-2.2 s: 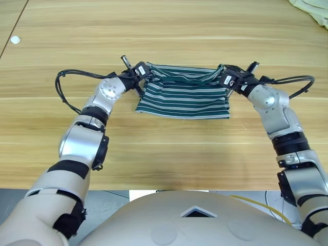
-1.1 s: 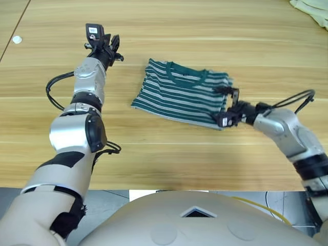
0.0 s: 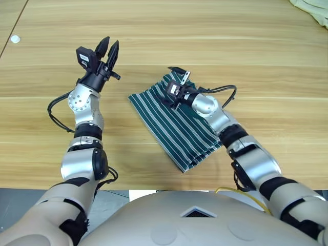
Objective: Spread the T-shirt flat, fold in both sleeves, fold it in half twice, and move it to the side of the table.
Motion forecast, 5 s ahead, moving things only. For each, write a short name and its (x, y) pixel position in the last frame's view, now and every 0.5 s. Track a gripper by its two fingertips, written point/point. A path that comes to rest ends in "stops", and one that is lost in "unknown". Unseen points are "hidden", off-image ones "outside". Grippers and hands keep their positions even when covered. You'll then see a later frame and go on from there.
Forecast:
green striped T-shirt: (181, 119) (184, 112) (187, 107) (186, 108) (183, 112) (181, 119) stops
left gripper: (109, 36)/(118, 40) (116, 42)/(125, 47) (129, 59)/(136, 66) (154, 105)/(156, 114) (151, 109)/(152, 117) (141, 123)/(141, 131) (138, 134)/(137, 142) (143, 143)/(142, 151) (147, 148)/(145, 157) (149, 142)/(146, 155) (153, 142)/(149, 158)
right gripper: (168, 68)/(159, 99) (208, 33)/(185, 59) (240, 18)/(209, 41) (233, 69)/(219, 99) (217, 99)/(213, 125) (223, 105)/(217, 132) (220, 140)/(220, 169) (211, 142)/(212, 168) (204, 145)/(205, 166) (204, 149)/(205, 158) (205, 152)/(207, 157)

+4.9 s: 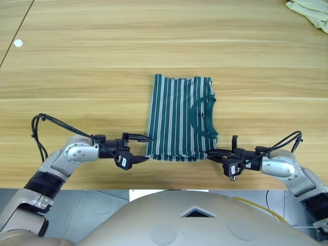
green striped T-shirt: (181, 119) (181, 119) (181, 120) (182, 125) (182, 121) (182, 116) (181, 109) (179, 104) (181, 103) (183, 107) (184, 112)
left gripper: (153, 140)/(149, 158) (153, 148)/(150, 157) (152, 154)/(151, 157) (153, 156)/(153, 159) (154, 137)/(154, 141) (153, 116)/(155, 121) (148, 91)/(149, 94) (150, 83)/(151, 85) (160, 82)/(161, 85) (153, 67)/(157, 70) (146, 52)/(152, 56)
right gripper: (205, 152)/(207, 157) (205, 152)/(207, 157) (205, 153)/(207, 158) (207, 155)/(209, 159) (210, 136)/(210, 141) (211, 116)/(211, 121) (211, 92)/(211, 96) (204, 87)/(203, 91) (206, 87)/(205, 91) (202, 92)/(201, 104) (198, 97)/(197, 117)

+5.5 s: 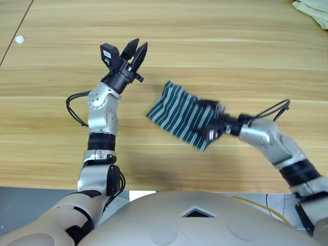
green striped T-shirt: (185, 116) (184, 144) (184, 140) (183, 139) (186, 135) (186, 134) (186, 133) (200, 129) (276, 116) (289, 118) (289, 118)
left gripper: (139, 38)/(147, 42) (158, 101)/(160, 110) (158, 113)/(157, 118) (158, 114)/(156, 118) (157, 114)/(156, 119) (155, 109)/(155, 117) (147, 86)/(150, 96) (130, 36)/(139, 47) (129, 42)/(137, 52) (130, 46)/(138, 56) (107, 61)/(112, 67)
right gripper: (195, 102)/(193, 130) (192, 102)/(190, 132) (179, 91)/(175, 122) (174, 82)/(167, 113) (183, 73)/(176, 101) (192, 69)/(181, 98) (193, 75)/(182, 105) (192, 94)/(188, 120) (280, 74)/(266, 102) (295, 61)/(272, 89) (249, 62)/(238, 80)

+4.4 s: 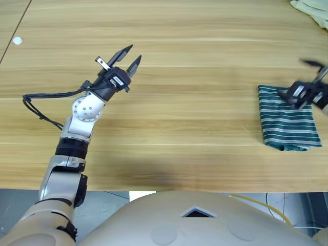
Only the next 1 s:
left gripper: (133, 45)/(141, 55) (110, 59)/(115, 66) (88, 73)/(89, 76)
right gripper: (301, 60)/(276, 91) (255, 61)/(243, 81) (209, 63)/(209, 71)

